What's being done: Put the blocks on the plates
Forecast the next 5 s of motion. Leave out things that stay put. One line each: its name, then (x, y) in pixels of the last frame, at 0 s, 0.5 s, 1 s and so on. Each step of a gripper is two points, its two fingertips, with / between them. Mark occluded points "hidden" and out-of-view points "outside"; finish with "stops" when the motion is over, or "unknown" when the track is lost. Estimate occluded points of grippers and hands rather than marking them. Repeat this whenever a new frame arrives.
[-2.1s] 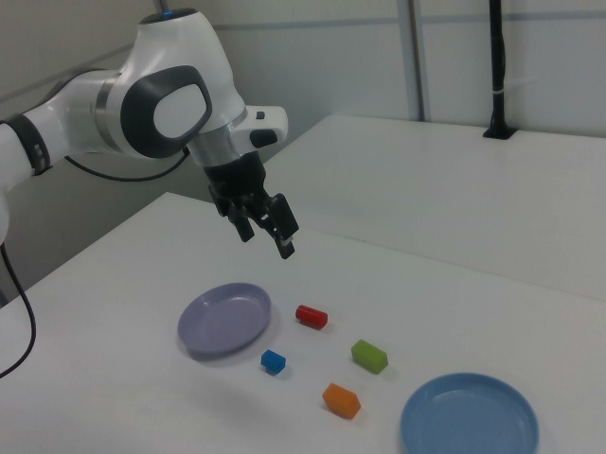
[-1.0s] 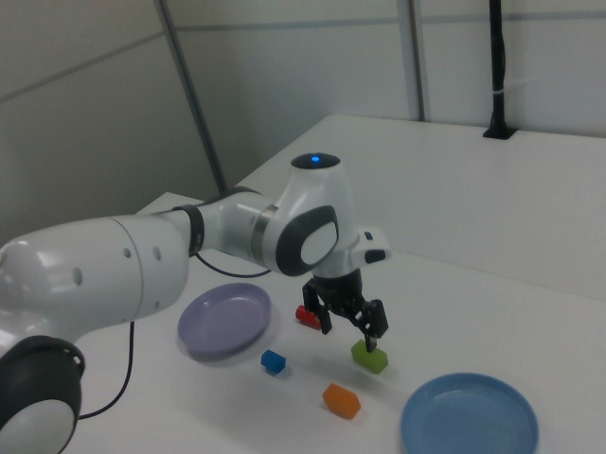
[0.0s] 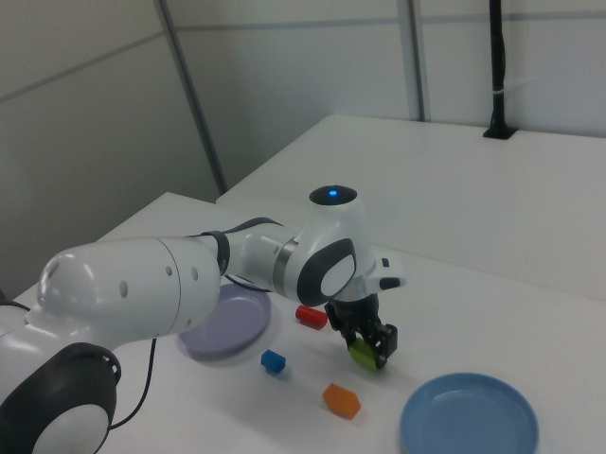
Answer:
green block: (366, 356) (411, 383) (456, 411) (459, 410) stops
orange block: (341, 401) (341, 401) (341, 401) (341, 401) (341, 401) (340, 400) (340, 399) (377, 403) (424, 410) (440, 424) (445, 436)
gripper: (381, 365)/(355, 351) (441, 362)/(414, 343) (473, 425)/(446, 401) (479, 423)/(440, 392) (414, 395)/(372, 367) (366, 412)/(325, 389) (357, 414)/(326, 398) (391, 393)/(366, 380) (445, 428)/(419, 411) (463, 434)/(428, 410) (424, 373)/(381, 347)

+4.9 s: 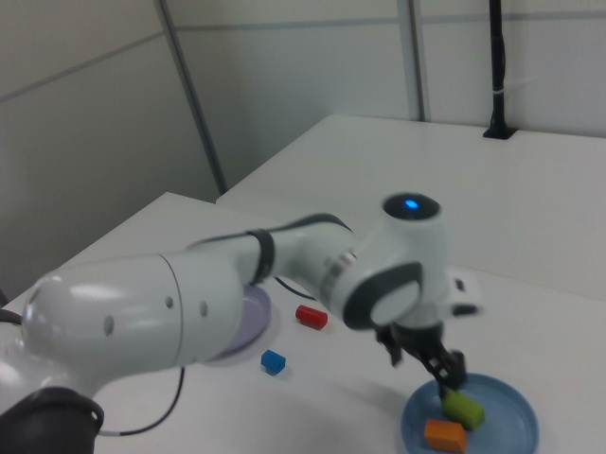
red cylinder block: (312, 317) (312, 317) (312, 317) (312, 314) (312, 307) (312, 300) (256, 288) (239, 298) (238, 305) (239, 308) (240, 310)
gripper: (446, 398)/(402, 369) (343, 324)/(305, 307) (329, 318)/(293, 304) (327, 322)/(292, 308) (327, 325)/(295, 313) (327, 310)/(303, 300) (272, 290)/(248, 282) (249, 308)/(226, 302) (254, 309)/(221, 301) (293, 326)/(261, 312) (290, 360)/(257, 344)

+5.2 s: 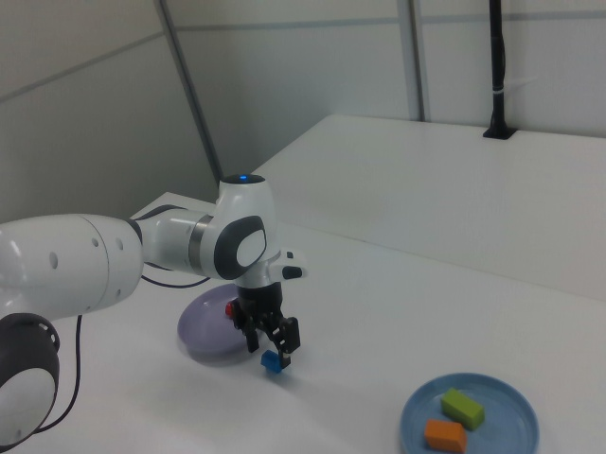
blue cube: (273, 362) (274, 362) (276, 360) (254, 344) (214, 318) (220, 326) (224, 333) stops
gripper: (286, 365)/(255, 349) (280, 371)/(261, 362) (283, 369)/(268, 363) (280, 345)/(265, 340) (221, 323)/(206, 321) (233, 337)/(213, 334) (244, 298)/(209, 292) (242, 285)/(209, 275) (252, 273)/(217, 259) (279, 258)/(241, 245) (281, 258)/(240, 246)

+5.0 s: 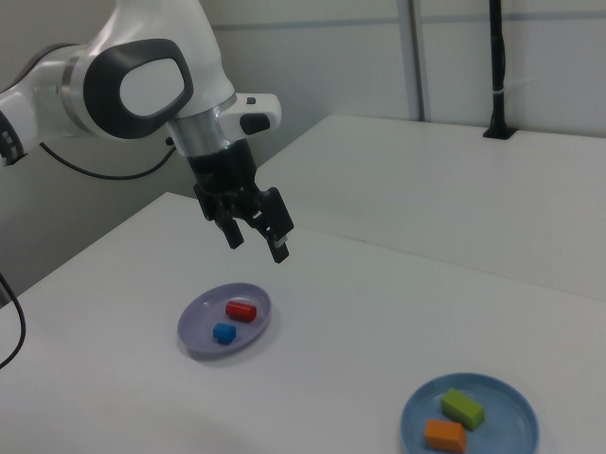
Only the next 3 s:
gripper: (281, 258)/(240, 246) (278, 266)/(236, 253) (280, 270)/(239, 254) (268, 266)/(231, 250) (276, 261)/(241, 243) (273, 260)/(238, 242) (269, 260)/(236, 240)

